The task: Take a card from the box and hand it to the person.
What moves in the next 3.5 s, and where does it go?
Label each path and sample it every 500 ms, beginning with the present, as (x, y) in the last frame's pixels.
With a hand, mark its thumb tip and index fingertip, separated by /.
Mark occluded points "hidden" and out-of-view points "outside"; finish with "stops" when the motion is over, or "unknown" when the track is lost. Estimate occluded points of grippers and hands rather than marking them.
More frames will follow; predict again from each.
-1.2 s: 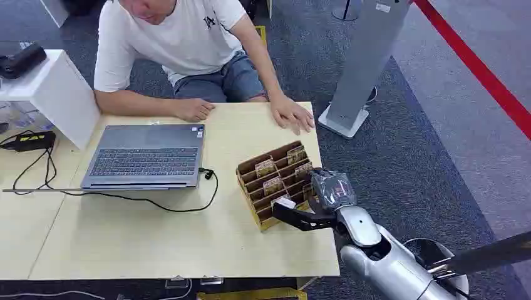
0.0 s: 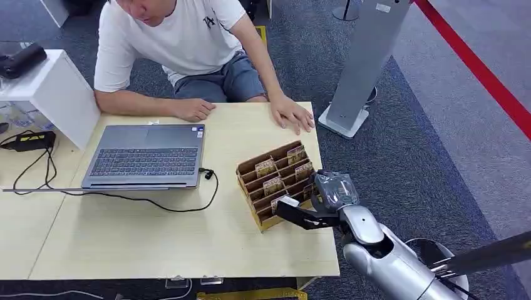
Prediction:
small yellow printed card: (310, 191) (311, 194) (313, 196) (314, 188) (308, 157) (303, 148) (278, 146) (259, 143)
human hand on the right: (284, 127)/(298, 134) (283, 127)/(298, 134) (283, 127)/(298, 134) (283, 127)/(298, 134) (300, 115)/(308, 131) (304, 142)/(316, 140) (277, 138)/(288, 142) (256, 136)/(266, 144)
five-fingered robot hand: (313, 197)/(312, 181) (314, 197)/(312, 185) (315, 197)/(312, 189) (318, 192)/(314, 184) (319, 162)/(316, 154) (314, 155)/(312, 148) (299, 174)/(310, 141) (286, 190)/(309, 135)

